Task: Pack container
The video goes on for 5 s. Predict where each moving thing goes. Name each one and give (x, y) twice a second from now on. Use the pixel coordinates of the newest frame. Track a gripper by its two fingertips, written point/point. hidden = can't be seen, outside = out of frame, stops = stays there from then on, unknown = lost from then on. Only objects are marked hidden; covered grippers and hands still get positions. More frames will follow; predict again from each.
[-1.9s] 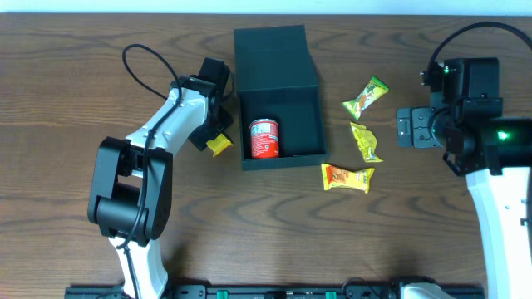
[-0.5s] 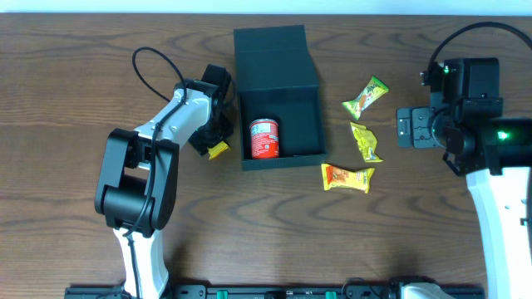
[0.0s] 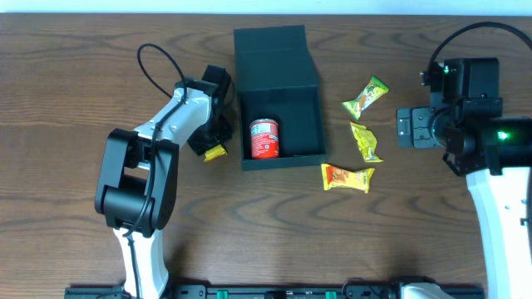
red can: (264, 139) (264, 139) (264, 139) (264, 139) (264, 139) (264, 140) (264, 142) (267, 138) (272, 130) stops
small yellow snack packet: (211, 140) (211, 121) (220, 97) (248, 98) (261, 102) (260, 112) stops
left gripper: (200, 151)/(226, 139) (198, 126)/(226, 120) (209, 98)/(234, 102) (239, 94)/(256, 109) (253, 99)/(265, 113) (253, 108)/(266, 119) (253, 110)/(267, 119) (250, 101)/(266, 110) (239, 88)/(257, 98) (207, 86)/(230, 94) (196, 78)/(222, 78)
right gripper: (399, 143)/(399, 112) (399, 143)/(399, 112) (399, 143)/(399, 112) (399, 143)/(399, 112) (399, 145)/(399, 114) (399, 147)/(398, 115) (400, 147)/(398, 116) (399, 145)/(399, 113) (398, 139)/(401, 107) (395, 127)/(403, 97) (382, 104)/(396, 78)

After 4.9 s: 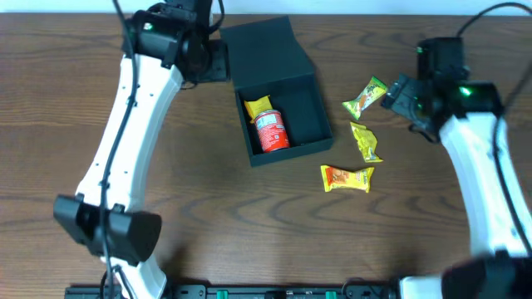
green snack packet: (366, 97) (366, 97) (366, 97) (366, 97) (366, 98) (369, 104) (370, 103) (371, 83) (327, 82) (314, 94) (300, 107)
left gripper: (198, 80)/(224, 80) (186, 73)/(213, 72) (175, 66)/(201, 64) (163, 60)/(190, 56) (158, 62)/(185, 63) (157, 63)/(185, 64) (156, 61)/(182, 63) (156, 58)/(182, 61) (152, 43)/(175, 46) (159, 40)/(183, 42) (166, 36)/(190, 39)
right gripper: (383, 103)/(400, 77) (380, 108)/(382, 81) (376, 112)/(363, 84) (372, 117)/(345, 88) (376, 118)/(349, 94) (380, 121)/(354, 104) (383, 116)/(356, 107) (385, 91)/(359, 89) (342, 84)/(318, 90) (329, 95)/(307, 99) (316, 105)/(295, 109)

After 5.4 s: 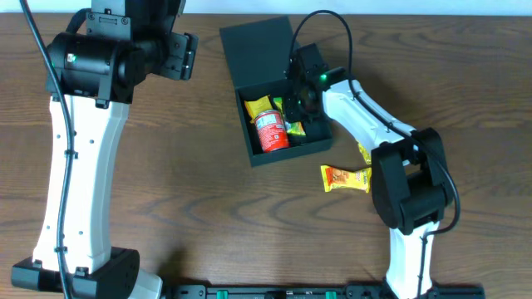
narrow yellow snack packet: (367, 145) (367, 145) (367, 145) (367, 145) (367, 145) (367, 145) (369, 149) (371, 153) (348, 139) (308, 114) (307, 123)
left gripper: (171, 33)/(195, 36) (172, 32)/(196, 35) (172, 33)/(196, 36) (172, 38)/(196, 42) (172, 38)/(196, 42) (170, 39)/(194, 42) (159, 38)/(184, 39) (148, 37)/(173, 37) (143, 37)/(169, 37) stops
right gripper: (306, 114)/(286, 117) (308, 108)/(286, 111) (351, 148)/(347, 116) (347, 172)/(343, 148) (360, 154)/(360, 127) (354, 158)/(354, 133) (364, 155)/(358, 140) (375, 152)/(361, 147) (359, 134)/(343, 133) (325, 105)/(310, 103) (326, 113)/(308, 106)

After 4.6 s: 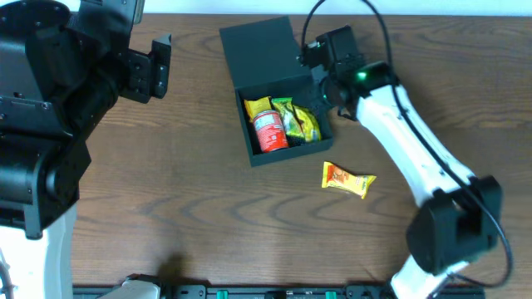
narrow yellow snack packet: (307, 123) (307, 123) (308, 123) (308, 123) (307, 117) (306, 112) stops
left gripper: (143, 37)/(169, 37) (143, 38)/(169, 38) (143, 39)/(169, 40) (143, 41)/(169, 42) (143, 41)/(169, 42) (143, 42)/(169, 43) (144, 46)/(170, 48) (145, 49)/(171, 51) (144, 38)/(170, 39) (140, 19)/(168, 17) (143, 34)/(170, 35)
right gripper: (330, 109)/(311, 100) (326, 114)/(307, 108) (321, 118)/(303, 116) (317, 123)/(298, 124) (315, 116)/(297, 117) (317, 113)/(299, 113) (332, 130)/(314, 116) (347, 161)/(331, 135) (362, 225)/(348, 197) (351, 196)/(336, 170) (342, 198)/(339, 166)

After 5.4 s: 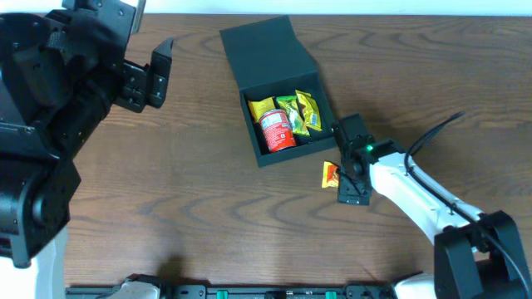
orange and yellow snack packet: (347, 180) (348, 180) (351, 162) (353, 143) (341, 122) (311, 108) (306, 116) (311, 131) (311, 134) (308, 136) (308, 137)
left gripper: (145, 37)/(172, 39) (145, 37)/(172, 39) (145, 37)/(172, 39) (145, 37)/(172, 39) (146, 38)/(173, 39) (147, 42)/(174, 43) (148, 51)/(174, 53) (148, 53)/(174, 55) stops
right gripper: (349, 202)/(347, 168) (347, 196)/(347, 169) (355, 174)/(345, 153) (363, 152)/(344, 137) (352, 125)/(334, 123) (323, 117)/(304, 109) (312, 129)/(301, 110) (314, 142)/(306, 121) (314, 144)/(305, 122) (316, 136)/(305, 117) (311, 135)/(298, 116)

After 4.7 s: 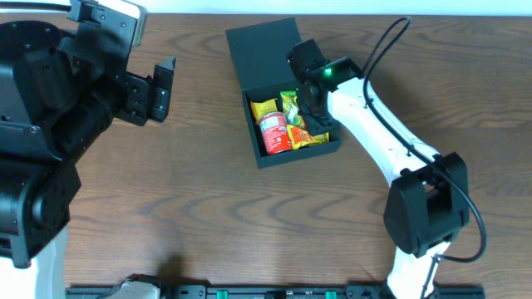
red can: (275, 133) (274, 133) (271, 134) (271, 134) (271, 134) (271, 134) (271, 134) (271, 134) (267, 131) (258, 123) (262, 125)
orange and yellow snack packet: (308, 137) (308, 137) (308, 138) (308, 138) (308, 138) (308, 138) (308, 138) (308, 138) (303, 139) (293, 139) (296, 141)
left gripper: (149, 56)/(175, 58) (149, 56)/(175, 58) (149, 56)/(175, 58) (152, 61)/(175, 62) (167, 60)/(183, 73) (189, 71)/(197, 94) (202, 95)/(210, 107) (225, 100)/(235, 103) (234, 97)/(246, 97) (233, 92)/(245, 91) (235, 103)/(247, 103)
right gripper: (317, 133)/(304, 115) (309, 138)/(296, 120) (305, 148)/(292, 129) (306, 132)/(289, 116) (320, 112)/(300, 102) (360, 95)/(339, 92) (378, 96)/(362, 90) (352, 107)/(347, 90) (335, 116)/(332, 94) (328, 120)/(328, 97) (332, 109)/(333, 86)

